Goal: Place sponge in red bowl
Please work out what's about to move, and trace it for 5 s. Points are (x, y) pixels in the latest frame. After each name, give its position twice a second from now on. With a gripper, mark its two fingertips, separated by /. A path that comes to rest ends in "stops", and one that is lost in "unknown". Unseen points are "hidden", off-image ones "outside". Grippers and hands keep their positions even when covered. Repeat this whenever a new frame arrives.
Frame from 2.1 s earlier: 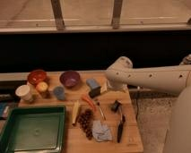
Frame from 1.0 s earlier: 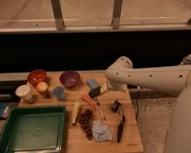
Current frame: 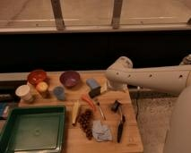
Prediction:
blue sponge: (93, 84) (93, 84) (93, 84) (93, 84) (93, 84) (93, 84) (93, 84) (93, 84) (94, 84) (95, 83) (93, 80)
robot's right gripper: (103, 92)/(122, 91) (98, 87)/(117, 83) (85, 84)/(101, 76) (85, 84)/(100, 76) (83, 84)/(97, 75) (84, 84)/(97, 76) (86, 85)/(98, 78) (86, 87)/(96, 81) (90, 85)/(94, 83) (91, 84)/(92, 83) (94, 76)/(94, 76)

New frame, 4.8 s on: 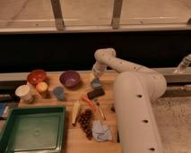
blue sponge: (96, 83) (90, 75) (84, 66) (77, 59) (67, 59) (57, 58) (50, 59) (45, 66) (40, 68) (37, 68) (36, 71)
robot's right gripper: (93, 80)/(94, 80) (95, 70)/(96, 70) (90, 61)/(91, 60) (74, 56)/(75, 55) (52, 54)/(53, 53) (47, 55)/(47, 54) (47, 57)/(48, 56) (44, 65)/(44, 64) (37, 67)/(37, 66) (34, 68)/(35, 67) (32, 69)/(33, 69)

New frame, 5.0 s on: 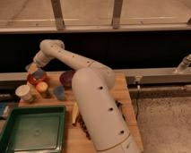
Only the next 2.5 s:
robot's right gripper: (32, 69)/(33, 69) (31, 69)/(32, 68) (31, 69)/(32, 68) (31, 70)/(32, 69) (30, 71)/(33, 68) (27, 74)/(36, 65)

